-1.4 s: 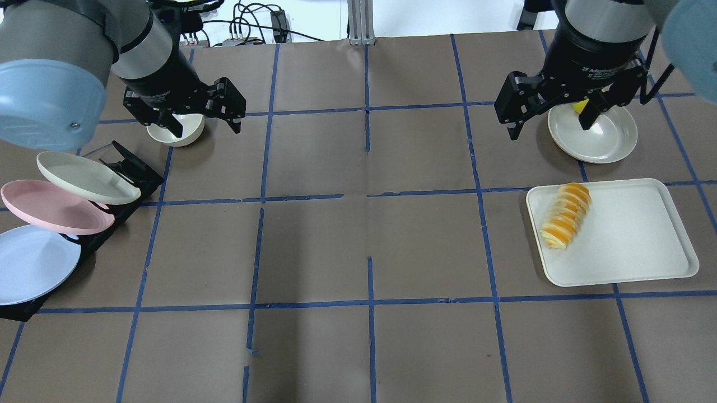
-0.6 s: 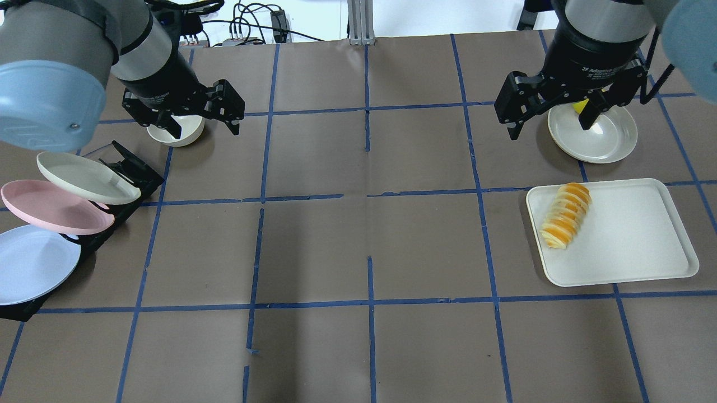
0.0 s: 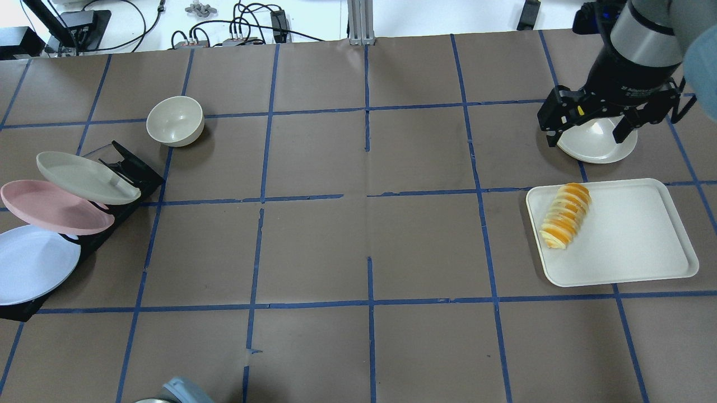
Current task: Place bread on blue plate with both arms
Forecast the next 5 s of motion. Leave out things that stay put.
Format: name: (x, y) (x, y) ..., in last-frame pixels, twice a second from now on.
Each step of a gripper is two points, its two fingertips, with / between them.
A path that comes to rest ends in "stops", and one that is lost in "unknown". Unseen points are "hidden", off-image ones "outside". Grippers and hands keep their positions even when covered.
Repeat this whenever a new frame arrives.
striped bread roll: (566, 215) (566, 215) (566, 215) (566, 215) (566, 215) (566, 215) (563, 216) (562, 215) (566, 197) (573, 166) (561, 157)
blue plate: (27, 264) (27, 264) (27, 264) (27, 264) (27, 264) (27, 264) (27, 264) (27, 264) (18, 260) (2, 253) (33, 238)
robot's left gripper: outside outside outside outside/(3, 237) outside/(17, 237) outside/(21, 239) outside/(21, 242) (5, 247)/(18, 247) outside outside outside
robot's right gripper: (548, 142)/(609, 139) (552, 174)/(604, 176) (547, 190)/(594, 199) (555, 196)/(599, 206) (555, 199)/(598, 209) (549, 202)/(591, 213) (544, 203)/(582, 213) (553, 208)/(565, 211) (566, 193)/(574, 195) (569, 152)/(576, 152) (547, 146)/(555, 145)

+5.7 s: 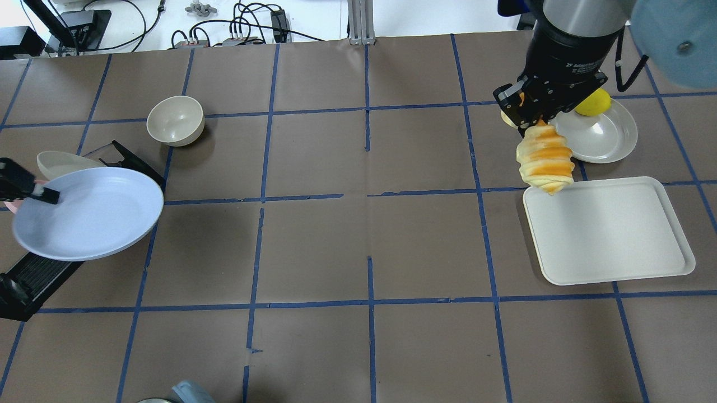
striped bread roll: (541, 150) (530, 157) (520, 163) (504, 170) (467, 182) (424, 192) (380, 202) (361, 206) (352, 205) (348, 203) (344, 203)
blue plate: (88, 214) (210, 193) (332, 171) (346, 195) (353, 210) stops
robot's left gripper: (69, 197)/(71, 196) (203, 167)/(205, 166) (290, 174)/(293, 173) (306, 198)/(308, 197) (290, 207)/(312, 194) (251, 201)/(285, 193) (185, 196)/(223, 195) (112, 153)/(160, 154) (136, 136)/(190, 126) (167, 150)/(219, 141) (170, 155)/(221, 147)
robot's right gripper: (523, 135)/(530, 134) (516, 142)/(524, 141) (509, 147)/(516, 146) (497, 154)/(503, 154) (445, 168)/(451, 168) (403, 183)/(409, 183) (374, 188)/(380, 188) (357, 193)/(362, 193) (353, 193)/(362, 194) (335, 190)/(374, 192) (343, 178)/(384, 178)

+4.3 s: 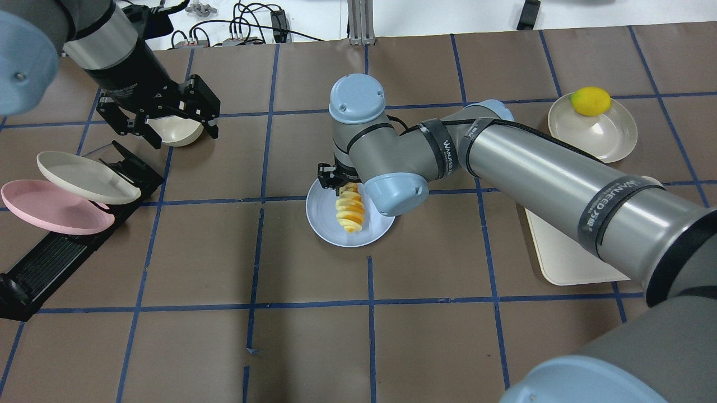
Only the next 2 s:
robot's left gripper: (162, 145)/(214, 135) (169, 154)/(221, 145) stops
robot's right gripper: (342, 192)/(368, 193) (336, 188)/(376, 189) (372, 148)/(416, 150) (455, 121)/(512, 129) (485, 131)/(550, 138)

